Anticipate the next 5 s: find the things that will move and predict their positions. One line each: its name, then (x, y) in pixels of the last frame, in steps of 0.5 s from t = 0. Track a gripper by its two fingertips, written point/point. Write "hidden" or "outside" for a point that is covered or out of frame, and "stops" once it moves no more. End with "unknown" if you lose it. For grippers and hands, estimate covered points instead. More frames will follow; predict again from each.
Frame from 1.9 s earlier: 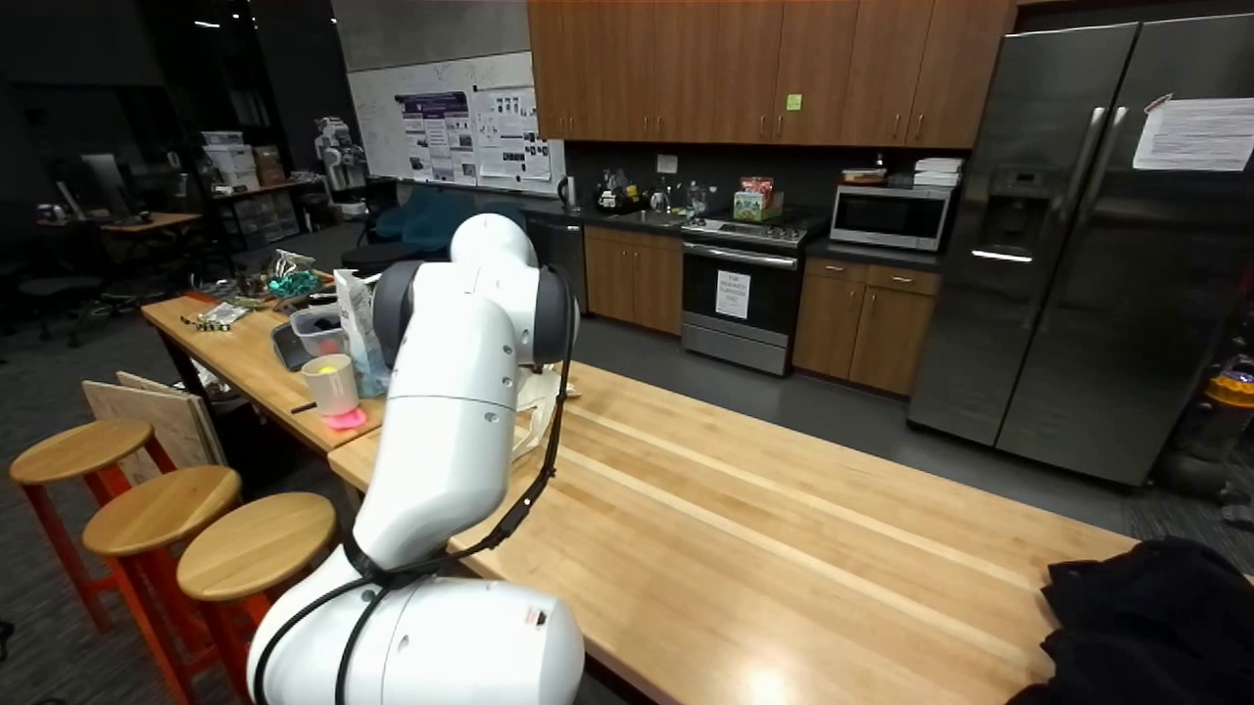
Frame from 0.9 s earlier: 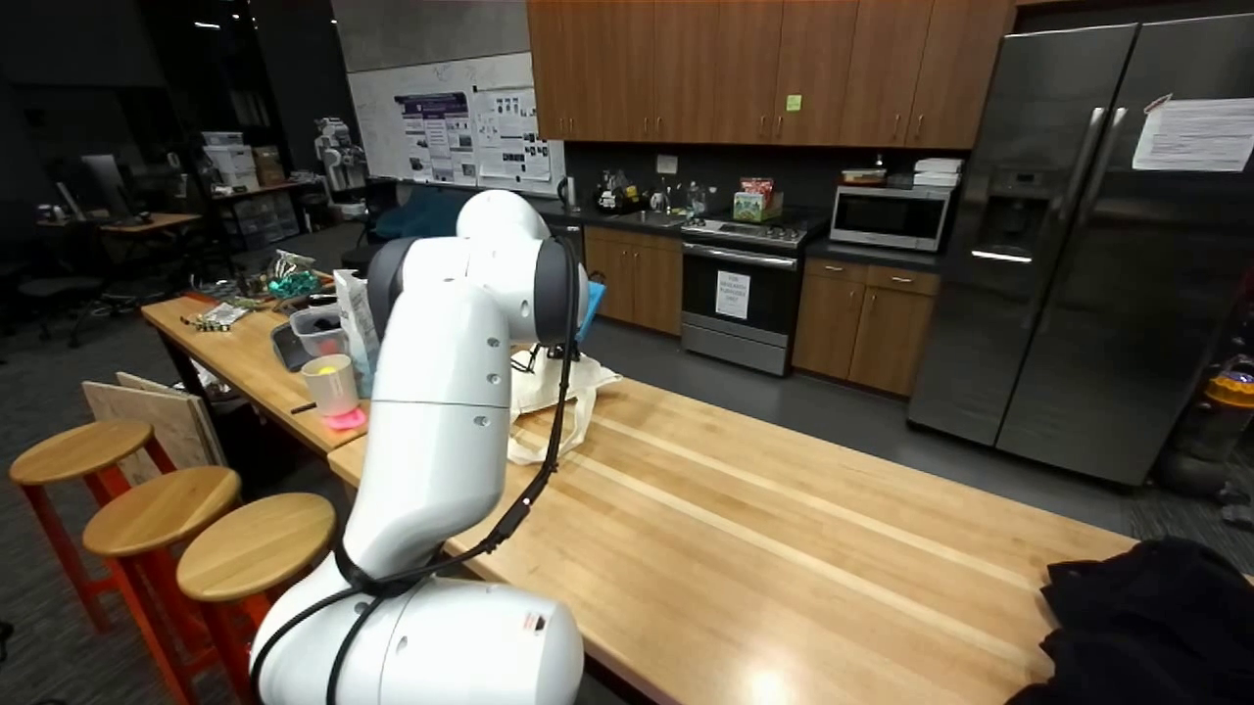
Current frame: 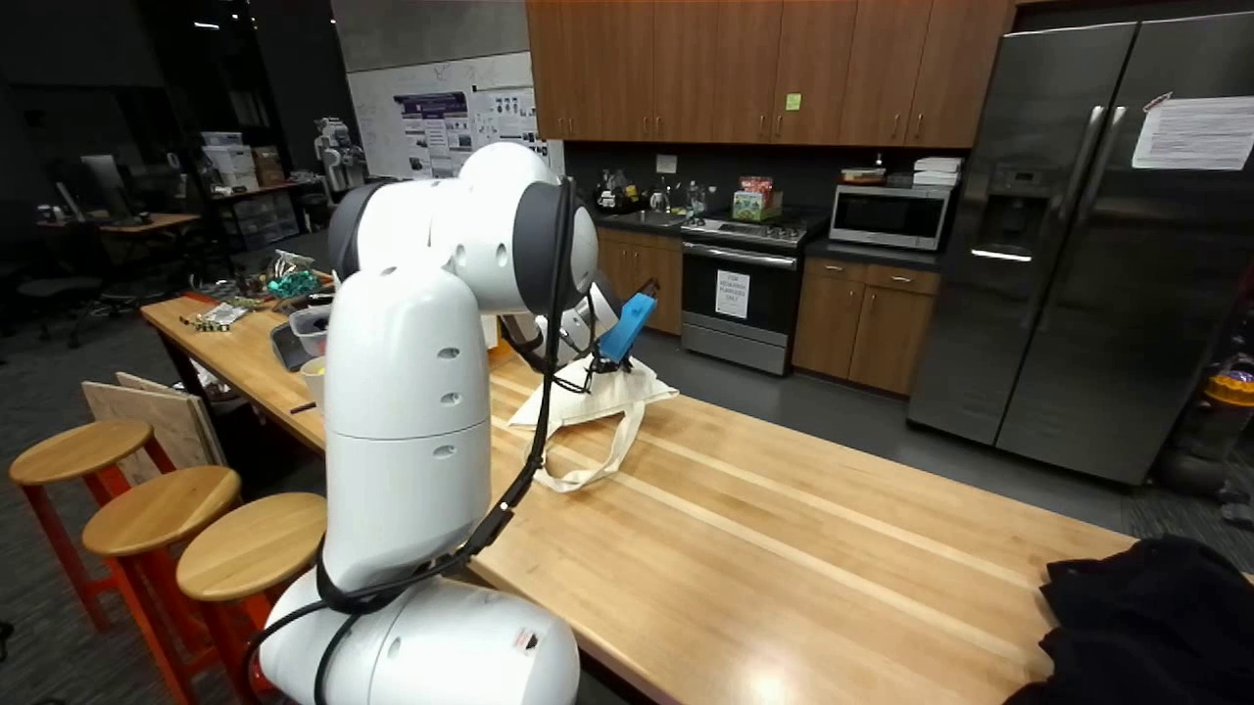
cream canvas tote bag: (592, 405) (615, 423) (645, 452) (661, 470) (678, 487) (692, 501) (692, 501) (691, 501) (694, 496) stops
gripper: (630, 367)/(630, 368) (654, 385)/(653, 386) (688, 418)/(687, 419) (731, 447)/(730, 448) (741, 467)/(740, 469) (745, 486)/(744, 488) (745, 486)/(743, 487) (745, 485)/(743, 487) (780, 423)/(764, 444) (815, 333)/(805, 384) (813, 336)/(804, 388)

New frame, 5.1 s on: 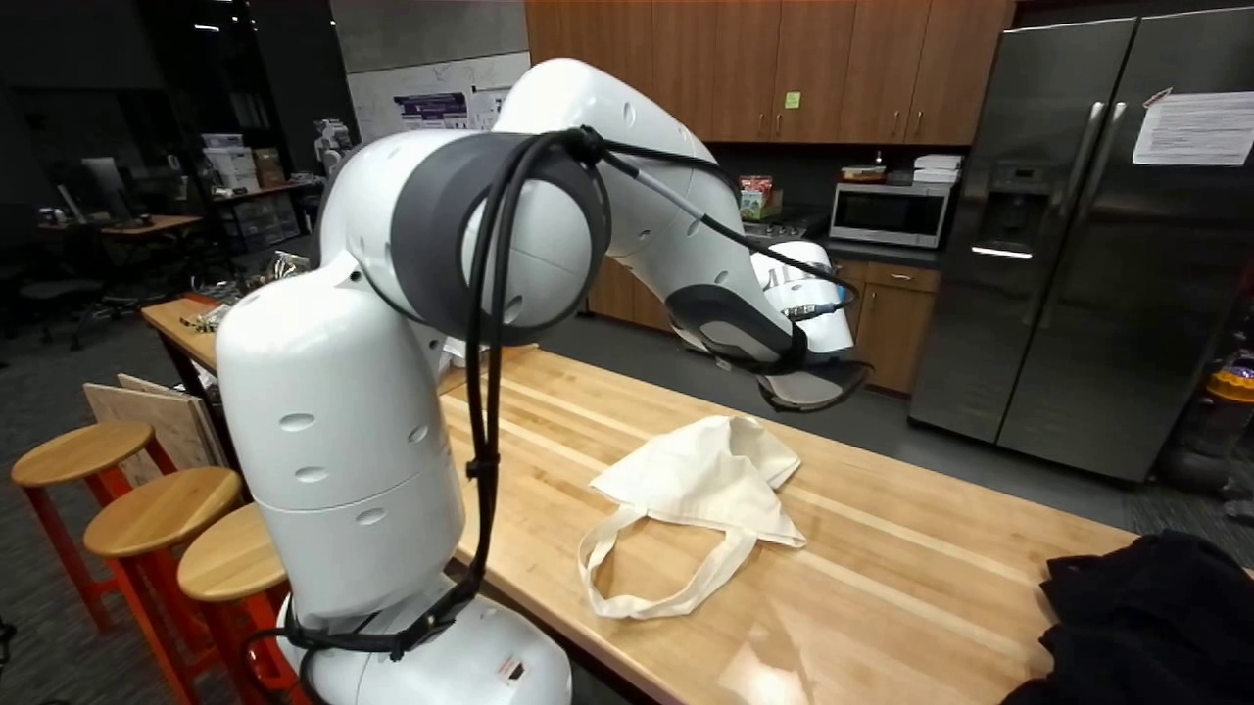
gripper: (813, 336)/(804, 388) (795, 323)/(781, 372) (771, 350)/(752, 396) (771, 350)/(752, 396) (765, 352)/(746, 397) (703, 352)/(677, 391) (689, 420)/(653, 450) (722, 457)/(681, 482) (706, 462)/(688, 473) (693, 426)/(693, 426) (695, 389)/(694, 389)

